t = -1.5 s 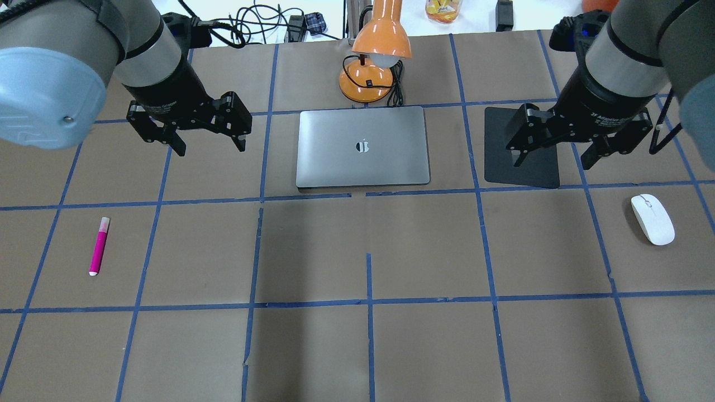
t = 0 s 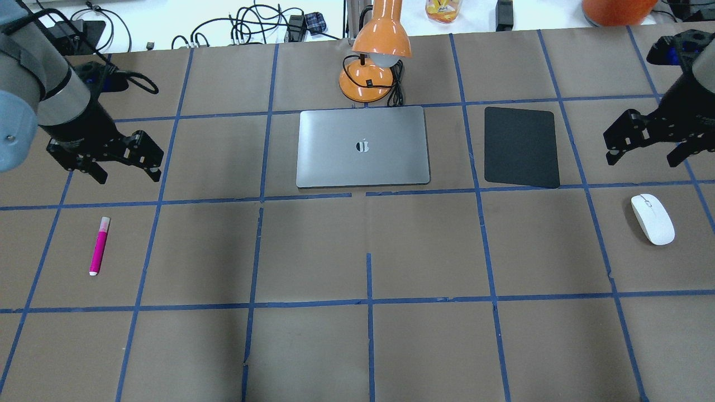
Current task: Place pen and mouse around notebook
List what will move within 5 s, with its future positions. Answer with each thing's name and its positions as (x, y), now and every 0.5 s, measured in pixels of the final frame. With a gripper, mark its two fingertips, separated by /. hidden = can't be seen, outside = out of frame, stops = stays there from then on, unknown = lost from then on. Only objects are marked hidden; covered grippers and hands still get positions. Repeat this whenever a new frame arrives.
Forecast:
pink pen: (99, 246) (99, 246) (99, 246) (99, 244) (99, 242) (98, 240) (107, 232) (145, 217) (237, 215) (281, 216) (320, 219)
white computer mouse: (652, 219) (652, 219) (652, 219) (652, 219) (652, 219) (652, 219) (653, 219) (655, 219) (660, 217) (638, 193) (613, 166)
robot's left gripper: (109, 180)/(158, 178) (85, 208)/(128, 210) (92, 231)/(129, 234) (89, 246)/(121, 245) (105, 247)/(108, 247) (106, 245)/(108, 244) (132, 235)/(132, 235) (182, 220)/(182, 220) (244, 219)/(244, 219) (293, 228)/(293, 228) (342, 231)/(342, 231)
robot's right gripper: (609, 161)/(667, 163) (637, 180)/(686, 177) (646, 207)/(690, 199) (641, 211)/(682, 202) (633, 213)/(673, 205) (632, 216)/(671, 208) (637, 220)/(673, 213) (639, 221)/(670, 215) (643, 219)/(669, 215) (635, 200)/(662, 197) (584, 152)/(611, 150)

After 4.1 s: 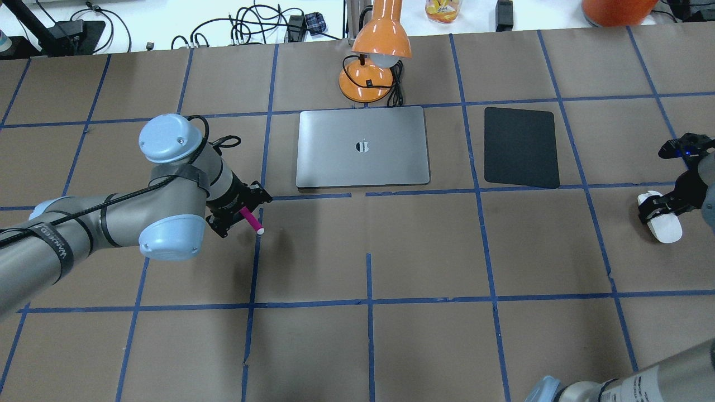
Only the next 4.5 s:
pink pen: (247, 214) (285, 217) (324, 219) (346, 225) (356, 233) stops
white computer mouse: (660, 217) (635, 190) (611, 163) (576, 147) (534, 138) (518, 137) stops
robot's left gripper: (250, 220)/(250, 220) (299, 228)/(299, 228) (345, 231)/(345, 231) (359, 234)/(359, 234) (357, 242)/(362, 226) (347, 229)/(365, 195) (299, 203)/(338, 178) (223, 186)/(271, 177) (169, 175)/(220, 169) (163, 183)/(217, 179)
robot's right gripper: (644, 219)/(669, 215) (631, 195)/(658, 192) (578, 148)/(605, 147) (531, 127)/(557, 128) (506, 132)/(531, 133) (503, 138)/(528, 139) (502, 129)/(540, 131) (518, 118)/(564, 121) (529, 134)/(585, 136) (516, 144)/(577, 146)

